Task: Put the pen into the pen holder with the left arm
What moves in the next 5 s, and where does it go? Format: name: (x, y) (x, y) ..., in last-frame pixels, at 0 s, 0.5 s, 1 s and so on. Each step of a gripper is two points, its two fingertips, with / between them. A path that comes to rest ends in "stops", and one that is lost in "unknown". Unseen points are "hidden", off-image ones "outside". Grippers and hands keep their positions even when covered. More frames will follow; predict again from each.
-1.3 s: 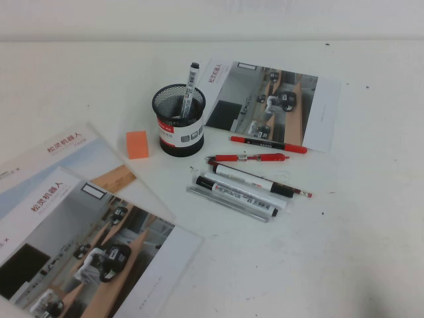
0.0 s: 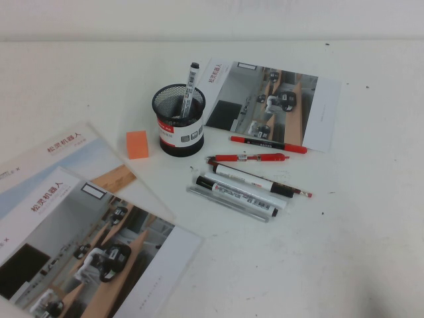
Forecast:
silver gray pen: (229, 204) (229, 204) (229, 204) (229, 204) (229, 204) (229, 204) (229, 204) (231, 200) (233, 197) (232, 199) (243, 168)
robot's left gripper: outside outside outside (68, 195)/(68, 195) (191, 197)/(191, 197) (238, 206)/(238, 206) (233, 204)/(226, 220) (231, 204)/(224, 219) (239, 188)/(232, 203) (240, 197)/(234, 212) (234, 203)/(228, 216)

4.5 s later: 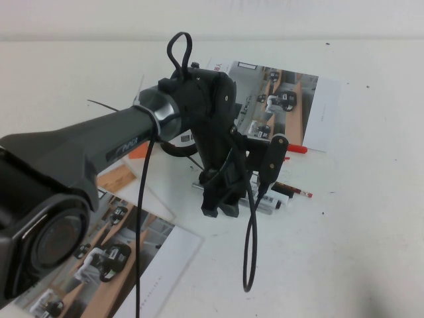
silver gray pen: (232, 199) (243, 168) (255, 138) (266, 108) (192, 77) (173, 64) (174, 66) (177, 81) (182, 96) (184, 101) (184, 101)
robot's left gripper: (240, 197)/(234, 212) (234, 203)/(228, 216) (232, 208)/(232, 211) (268, 105)/(269, 108) (178, 80)/(181, 82) (175, 62)/(178, 63) (172, 56)/(174, 56) (176, 75)/(179, 76) (167, 77)/(186, 84) (138, 43)/(138, 43) (69, 183)/(69, 183)

